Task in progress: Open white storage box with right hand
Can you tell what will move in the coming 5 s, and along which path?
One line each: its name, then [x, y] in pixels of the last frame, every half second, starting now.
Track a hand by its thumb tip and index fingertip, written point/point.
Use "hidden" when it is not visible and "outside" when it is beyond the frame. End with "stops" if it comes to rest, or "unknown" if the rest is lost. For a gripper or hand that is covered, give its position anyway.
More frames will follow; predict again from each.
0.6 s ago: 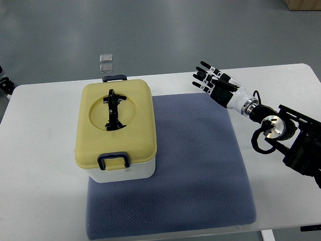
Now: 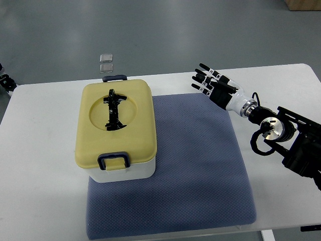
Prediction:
white and black robot hand: [196, 76]/[192, 85] [203, 67]/[202, 68] [210, 58]/[212, 51] [192, 49]/[189, 29] [161, 53]/[138, 15] [127, 87]/[77, 57] [137, 100]/[85, 89] [135, 105]/[86, 98] [132, 109]/[85, 102] [130, 113]/[87, 106] [122, 110]/[101, 112]

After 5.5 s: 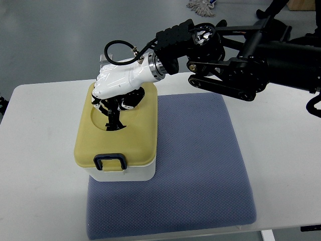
yellow box lid with black handle: [117, 123] [113, 114] [140, 101] [185, 91] [218, 89] [206, 114] [206, 127] [204, 132] stops
white and black robot hand: [120, 108]/[107, 114] [120, 91]/[106, 97] [150, 77]/[136, 80] [197, 71]/[183, 71] [232, 72]/[219, 70] [221, 98]/[209, 97] [216, 113]/[195, 104] [211, 110]/[181, 94] [201, 86]/[187, 78] [191, 61]/[193, 62] [194, 62]/[193, 72]

